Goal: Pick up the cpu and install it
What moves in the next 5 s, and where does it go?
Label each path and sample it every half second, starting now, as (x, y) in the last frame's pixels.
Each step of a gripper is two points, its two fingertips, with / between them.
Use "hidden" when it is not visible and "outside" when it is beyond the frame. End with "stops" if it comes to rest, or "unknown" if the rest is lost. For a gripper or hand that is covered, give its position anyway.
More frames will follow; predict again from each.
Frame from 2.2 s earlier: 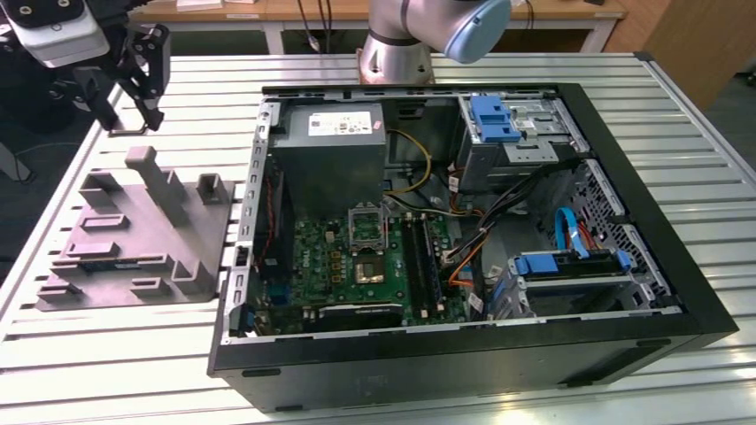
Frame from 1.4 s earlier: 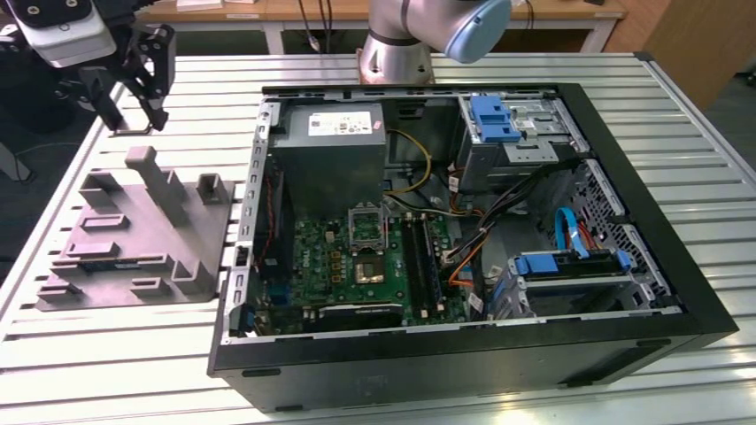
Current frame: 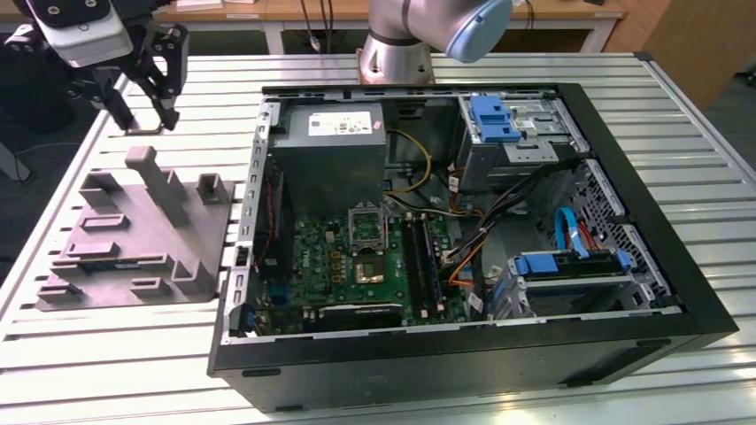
square silver CPU chip: (143, 124) (148, 124) (153, 124) (158, 124) (163, 124) (168, 124) (173, 124) (179, 124) (187, 124) (198, 125) (208, 129)
gripper: (173, 131)/(137, 132) (178, 131)/(142, 132) (182, 130)/(145, 132) (186, 130)/(149, 132) (191, 130)/(154, 132) (195, 130)/(158, 131) (200, 130)/(164, 131) (206, 130)/(169, 131) (216, 129)/(179, 131) (225, 132)/(188, 134) (230, 138)/(193, 139)

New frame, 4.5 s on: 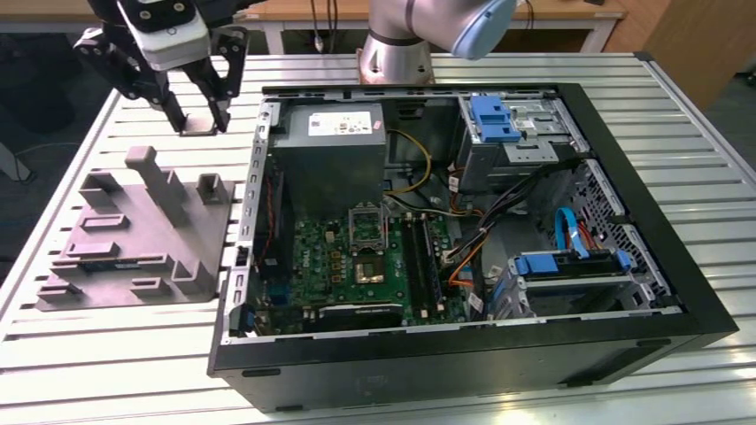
square silver CPU chip: (198, 125) (208, 129) (223, 131) (246, 131) (270, 131) (293, 131) (312, 133) (327, 136) (342, 138) (357, 141) (369, 143)
gripper: (225, 132)/(188, 134) (230, 138)/(193, 139) (250, 137)/(214, 139) (273, 137)/(236, 139) (295, 137)/(259, 138) (317, 136)/(281, 138) (338, 136)/(303, 138) (351, 139)/(316, 140) (357, 147)/(321, 148) (375, 148)/(340, 150) (396, 149)/(361, 150)

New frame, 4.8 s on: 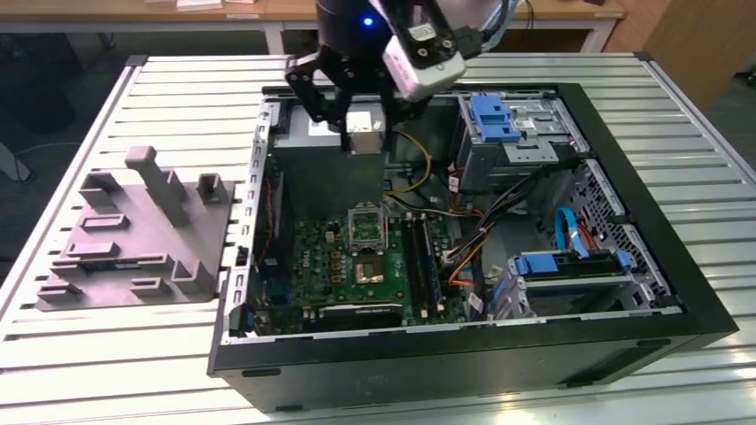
square silver CPU chip: (366, 143) (373, 143) (380, 143) (387, 144) (392, 145) (392, 148) (392, 151) (391, 153) (391, 159) (391, 172) (390, 176)
gripper: (388, 149)/(352, 150) (407, 149)/(372, 150) (412, 149)/(377, 150) (412, 149)/(377, 150) (412, 149)/(378, 150) (413, 151)/(378, 153) (413, 156)/(378, 157) (412, 161)/(377, 162) (412, 163)/(377, 165) (412, 179)/(377, 180) (410, 183)/(375, 186)

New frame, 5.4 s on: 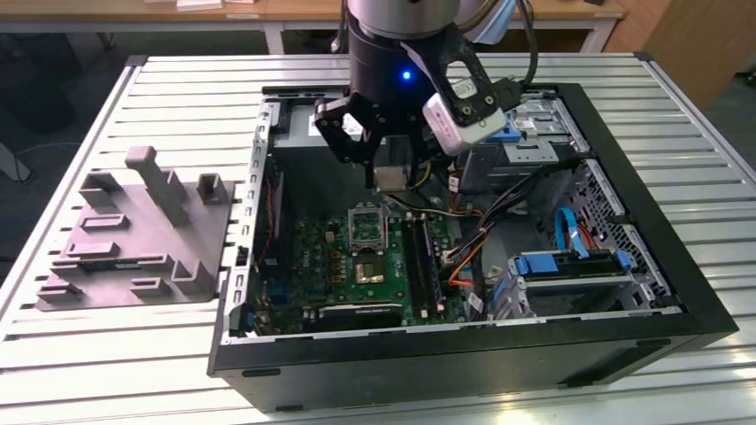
square silver CPU chip: (390, 178) (388, 185) (386, 191) (384, 197) (383, 202) (381, 207) (380, 213) (379, 217) (378, 221) (378, 225) (377, 229)
gripper: (410, 183)/(375, 186) (406, 187)/(371, 191) (405, 195)/(371, 198) (404, 202)/(370, 206) (402, 208)/(369, 210) (401, 213)/(368, 215) (399, 217)/(367, 220) (398, 222)/(366, 225) (396, 227)/(365, 229) stops

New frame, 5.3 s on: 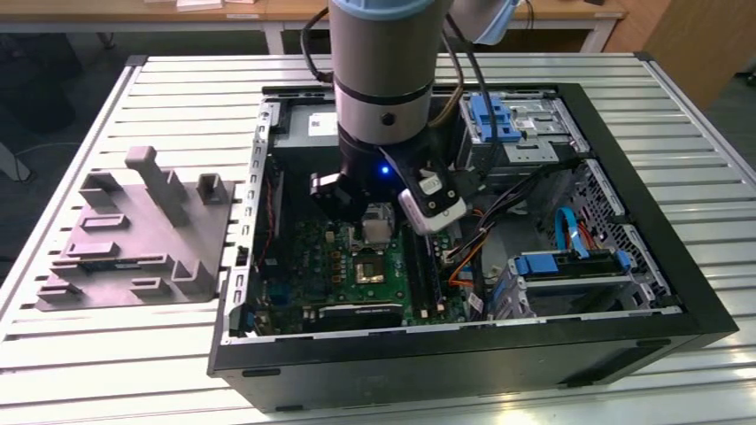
square silver CPU chip: (377, 231) (376, 235) (376, 239) (375, 243) (374, 246) (373, 251) (372, 255) (372, 260) (371, 264) stops
gripper: (396, 236)/(365, 238) (395, 241)/(365, 244) (394, 245)/(365, 248) (394, 249)/(365, 251) (394, 249)/(365, 251) (393, 253)/(364, 255) (392, 260)/(363, 262) (390, 263)/(362, 266) stops

